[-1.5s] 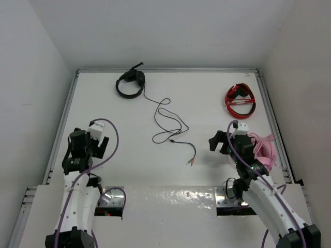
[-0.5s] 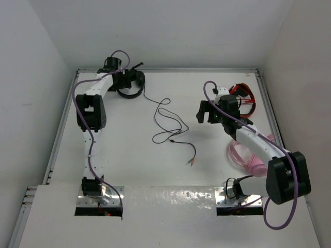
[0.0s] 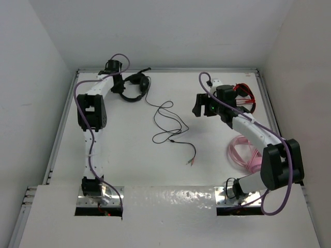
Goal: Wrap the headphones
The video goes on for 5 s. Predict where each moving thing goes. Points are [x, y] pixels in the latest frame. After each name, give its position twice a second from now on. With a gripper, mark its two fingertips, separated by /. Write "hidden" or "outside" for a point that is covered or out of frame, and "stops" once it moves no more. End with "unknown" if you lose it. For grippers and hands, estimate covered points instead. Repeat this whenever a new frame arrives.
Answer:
black wired headphones: [134, 86] [132, 71] [130, 55] [130, 52] [130, 55] [142, 89] [147, 89] [149, 79] [149, 87] [148, 104] [147, 115]
robot's left gripper: [121, 92]/[121, 92] [112, 54]/[112, 54] [110, 55]/[111, 55] [111, 55]/[111, 55] [111, 62]/[111, 62] [122, 84]/[122, 84] [131, 85]/[132, 86] [131, 77]/[131, 77] [134, 79]/[134, 79] [137, 98]/[137, 99] [137, 101]/[137, 101]
robot's right gripper: [193, 110]/[206, 109] [177, 112]/[189, 103] [163, 108]/[173, 98] [153, 114]/[163, 109] [135, 112]/[135, 112] [132, 104]/[132, 104] [171, 90]/[171, 90] [173, 111]/[173, 111] [148, 110]/[148, 110] [143, 104]/[143, 104] [162, 109]/[162, 109]

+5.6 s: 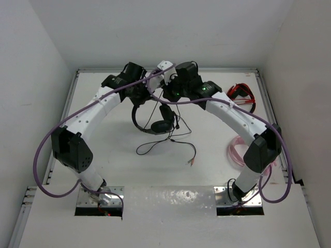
black wired headphones: [155, 117] [165, 112] [167, 111] [167, 105] [164, 90] [159, 72] [150, 61] [132, 50] [135, 48] [130, 48] [124, 51]
robot's left gripper: [144, 103]/[145, 103] [151, 104]/[151, 104] [154, 103]/[154, 103] [154, 95]/[155, 96] [149, 81]/[150, 81] [143, 67]/[143, 67] [138, 61]/[138, 61] [116, 55]/[116, 55] [118, 51]/[119, 51] [121, 49]/[121, 49] [102, 53]/[103, 53]
robot's right gripper: [165, 95]/[165, 95] [177, 91]/[177, 91] [173, 84]/[173, 84] [164, 90]/[168, 88] [158, 102]/[163, 102] [159, 111]/[164, 111] [154, 108]/[154, 108] [147, 117]/[154, 115] [134, 91]/[147, 90] [137, 93]/[137, 93] [144, 113]/[144, 113]

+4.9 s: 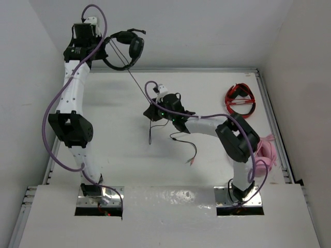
black wired headphones: [124, 49] [127, 63] [146, 100] [162, 108] [170, 102] [167, 94] [165, 64] [163, 56] [160, 51] [155, 48] [137, 48]
robot's left gripper: [104, 53]/[104, 53] [106, 59]/[107, 59] [131, 83]/[132, 84] [150, 91]/[150, 92] [157, 91]/[157, 92] [154, 81]/[155, 82] [150, 51]/[150, 52] [146, 46]/[147, 46] [145, 44]/[145, 44] [136, 42]/[137, 42] [115, 47]/[115, 47]
robot's right gripper: [145, 113]/[145, 113] [147, 113]/[147, 113] [174, 97]/[174, 97] [181, 84]/[181, 84] [171, 75]/[171, 75] [158, 87]/[164, 83] [158, 91]/[167, 88] [162, 92]/[170, 91] [167, 94]/[173, 93] [169, 102]/[169, 102] [157, 120]/[157, 120]

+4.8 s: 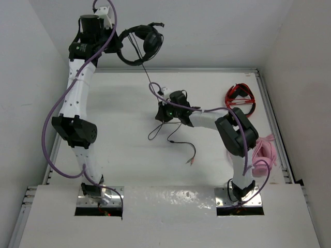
black wired headphones: [140, 44] [131, 55] [133, 56] [152, 94] [173, 112] [181, 106] [181, 89] [173, 70] [156, 54] [139, 60] [140, 92]
robot's left gripper: [122, 44]/[122, 44] [109, 50]/[110, 50] [114, 53]/[114, 53] [135, 91]/[136, 92] [165, 101]/[165, 101] [171, 92]/[172, 93] [170, 75]/[170, 75] [159, 59]/[159, 60] [142, 50]/[143, 50] [119, 57]/[119, 57] [124, 84]/[125, 85]
robot's right gripper: [157, 117]/[157, 117] [158, 122]/[158, 122] [153, 125]/[153, 125] [178, 93]/[178, 93] [196, 78]/[196, 78] [183, 84]/[183, 83] [166, 97]/[170, 96] [167, 101]/[171, 101] [165, 102]/[165, 102] [153, 115]/[153, 115] [161, 113]/[161, 113]

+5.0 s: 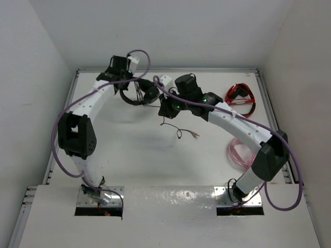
black wired headphones: [140, 91] [155, 101] [160, 99] [164, 102] [176, 104] [178, 107] [175, 107] [173, 105] [174, 108] [170, 97] [167, 87]
robot's left gripper: [123, 83]/[123, 84] [143, 92]/[144, 92] [142, 82]/[143, 83] [146, 84]/[146, 85] [164, 95]/[165, 96] [164, 99]/[164, 99] [163, 96]/[163, 97] [159, 101]/[160, 101] [165, 101]/[166, 102] [157, 78]/[158, 78] [155, 71]/[156, 71]
robot's right gripper: [159, 114]/[159, 114] [197, 99]/[197, 99] [203, 99]/[203, 99] [201, 99]/[201, 99] [183, 77]/[183, 77] [172, 84]/[172, 84] [163, 92]/[163, 92] [173, 86]/[173, 86] [175, 88]/[183, 84] [179, 100]/[187, 96] [168, 108]/[174, 104]

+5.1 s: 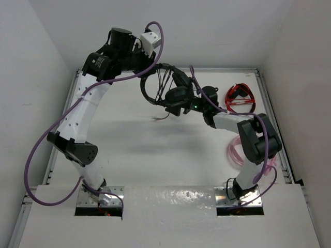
black wired headphones: [167, 86] [167, 85] [165, 91] [167, 91] [159, 116] [175, 122] [182, 112] [160, 72] [149, 70] [148, 101] [153, 110]
robot's left gripper: [155, 71]/[156, 71] [155, 70]/[155, 71] [152, 76]/[152, 77] [155, 78]/[155, 78] [149, 103]/[150, 103] [165, 108]/[165, 109] [174, 97]/[174, 98] [141, 58]/[142, 58] [125, 60]/[126, 60] [131, 97]/[132, 97] [144, 105]/[144, 105]
robot's right gripper: [166, 109]/[172, 105] [166, 105]/[166, 105] [193, 95]/[193, 95] [200, 93]/[200, 93] [217, 65]/[217, 65] [215, 57]/[215, 57] [209, 65]/[209, 65] [180, 102]/[180, 102] [148, 123]/[148, 123] [152, 118]/[152, 118] [162, 103]/[162, 103]

